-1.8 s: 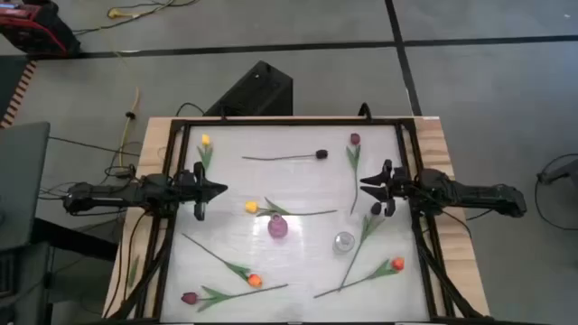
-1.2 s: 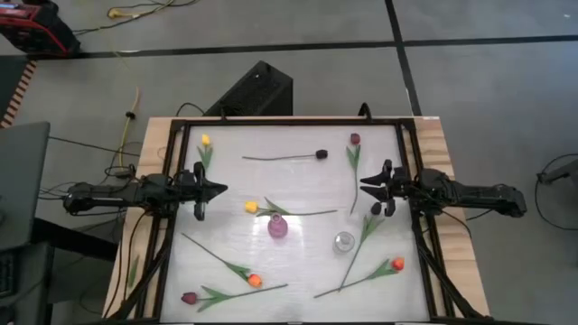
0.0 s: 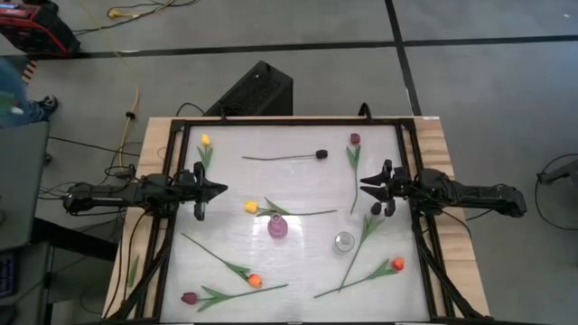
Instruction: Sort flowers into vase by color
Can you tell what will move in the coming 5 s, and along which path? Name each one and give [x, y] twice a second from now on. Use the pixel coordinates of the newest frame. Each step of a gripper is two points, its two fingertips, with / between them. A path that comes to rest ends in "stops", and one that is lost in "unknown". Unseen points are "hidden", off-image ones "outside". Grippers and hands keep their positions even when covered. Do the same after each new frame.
black tulip with leaves: [363, 241] [363, 241] [363, 241] [363, 241] [363, 241] [363, 241] [363, 241] [363, 241] [373, 232] [350, 208] [317, 181]
robot's left gripper: [228, 188]/[228, 188] [228, 188]/[228, 188] [227, 181]/[227, 181] [225, 173]/[225, 173] [240, 177]/[241, 184] [242, 178]/[244, 188] [243, 187]/[244, 197] [243, 192]/[243, 201] [243, 191]/[243, 200] [243, 187]/[244, 196] [242, 186]/[244, 195]
robot's right gripper: [360, 187]/[360, 180] [360, 187]/[360, 181] [362, 184]/[361, 178] [358, 168]/[359, 163] [344, 174]/[348, 171] [360, 208]/[366, 207] [372, 223]/[379, 222] [365, 221]/[376, 220] [371, 214]/[373, 214] [357, 170]/[357, 170] [315, 171]/[315, 170]

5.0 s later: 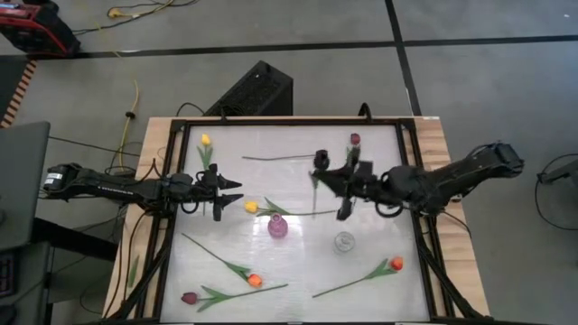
black tulip with leaves: [317, 181] [289, 186] [276, 189] [271, 197] [269, 207] [265, 205] stops
robot's left gripper: [242, 186]/[244, 195] [243, 187]/[244, 196] [242, 188]/[243, 197] [242, 188]/[244, 197] [242, 188]/[243, 197] [242, 187]/[243, 196] [251, 168]/[254, 177] [249, 150]/[251, 158] [251, 155]/[252, 162] [248, 163]/[248, 163] [261, 159]/[261, 159]
robot's right gripper: [315, 171]/[315, 170] [285, 175]/[285, 174] [272, 182]/[272, 181] [266, 190]/[267, 189] [267, 200]/[268, 193] [302, 209]/[304, 195] [314, 225]/[316, 214] [315, 226]/[317, 215] [316, 226]/[317, 215] [316, 226]/[316, 215] [312, 209]/[314, 199]

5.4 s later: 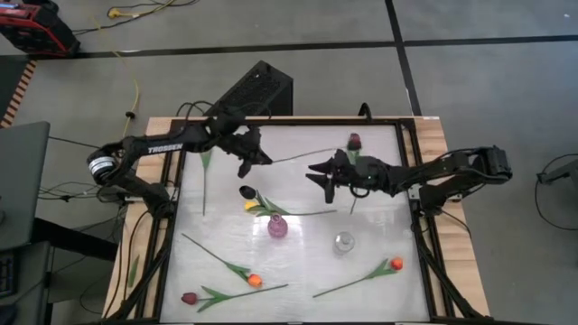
leafless black tulip: [319, 152] [327, 154] [330, 154] [324, 161] [320, 171] [313, 179] [302, 184] [300, 183] [298, 181] [295, 186] [292, 191]
robot's left gripper: [272, 162]/[272, 162] [281, 167]/[281, 167] [282, 169]/[282, 169] [278, 170]/[277, 173] [258, 182]/[258, 186] [250, 180]/[250, 183] stops
robot's right gripper: [305, 175]/[308, 167] [306, 162]/[309, 155] [307, 158]/[309, 153] [301, 167]/[301, 167] [298, 189]/[298, 188] [298, 196]/[297, 196] [286, 207]/[286, 206] [286, 201]/[286, 200] [283, 203]/[283, 202] [288, 208]/[289, 198] [302, 212]/[302, 197]

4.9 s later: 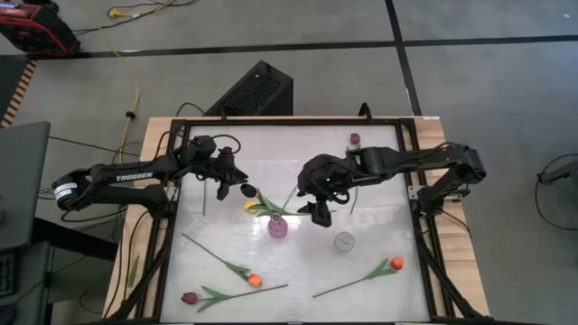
burgundy tulip: [355, 167] [355, 167] [355, 167] [355, 167] [355, 167] [353, 167] [348, 159] [342, 147] [358, 175] [309, 239] [282, 239]
robot's right gripper: [298, 212]/[298, 196] [314, 220]/[314, 204] [337, 214]/[341, 199] [345, 187]/[354, 177] [350, 180]/[362, 174] [353, 184]/[357, 182] [346, 168]/[346, 168] [342, 166]/[342, 166] [353, 194]/[353, 193] [313, 256]/[313, 256] [283, 261]/[283, 261]

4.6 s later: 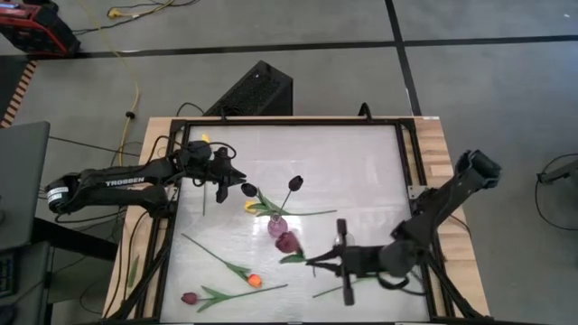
burgundy tulip: [296, 253] [279, 236] [261, 219] [252, 209] [258, 207] [261, 207] stops
robot's left gripper: [247, 177]/[247, 181] [246, 178]/[247, 181] [247, 177]/[247, 180] [246, 177]/[246, 180] [246, 177]/[246, 180] [246, 177]/[246, 180] [246, 177]/[246, 180] [245, 180]/[246, 183] [239, 177]/[240, 180] [217, 221]/[216, 224] [206, 269]/[205, 273]
robot's right gripper: [307, 262]/[307, 262] [277, 252]/[277, 252] [263, 215]/[263, 214] [265, 208]/[265, 208] [268, 209]/[269, 207] [269, 213]/[273, 204] [284, 239]/[286, 224] [321, 274]/[320, 259] [315, 274]/[315, 260] [319, 282]/[315, 268] [311, 283]/[307, 269]

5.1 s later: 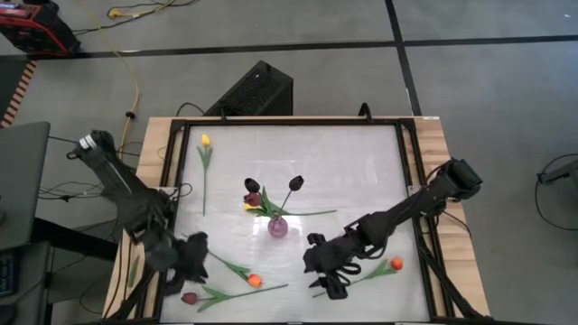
burgundy tulip: [226, 297] [226, 297] [226, 297] [226, 297] [228, 295] [235, 291] [242, 286] [250, 274] [254, 268] [255, 271] [261, 279]
robot's left gripper: [208, 279]/[207, 283] [213, 309]/[210, 319] [208, 295]/[205, 306] [205, 294]/[202, 305] [205, 292]/[205, 293] [222, 288]/[222, 288] [216, 284]/[216, 284] [222, 275]/[222, 275] [229, 268]/[229, 268] [228, 268]/[228, 269] [232, 261]/[229, 272]
robot's right gripper: [311, 288]/[306, 274] [316, 303]/[311, 289] [311, 294]/[307, 282] [318, 302]/[313, 290] [320, 306]/[315, 293] [313, 304]/[309, 291] [316, 288]/[312, 275] [299, 262]/[299, 250] [285, 269]/[285, 258] [290, 265]/[289, 262] [300, 272]/[300, 272]

